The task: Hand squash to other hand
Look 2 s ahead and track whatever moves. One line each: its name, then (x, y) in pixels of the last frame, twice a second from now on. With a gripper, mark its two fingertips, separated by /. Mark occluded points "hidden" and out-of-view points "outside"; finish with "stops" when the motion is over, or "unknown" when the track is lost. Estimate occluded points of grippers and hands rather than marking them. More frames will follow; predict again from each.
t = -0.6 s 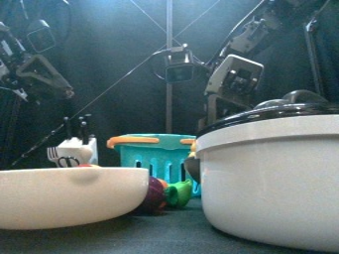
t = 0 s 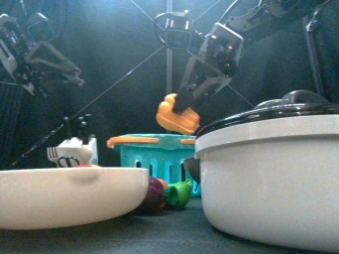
orange toy squash: (176, 117) (158, 103) (149, 96) (148, 100) (149, 102)
left gripper: (83, 82)/(79, 84) (102, 53)/(99, 89) (122, 63)/(112, 101) (142, 71)/(128, 107) (155, 73)/(139, 107)
right gripper: (175, 112)/(183, 108) (157, 100)/(164, 97) (148, 94)/(155, 91) (147, 99)/(154, 95) (147, 101)/(154, 97)

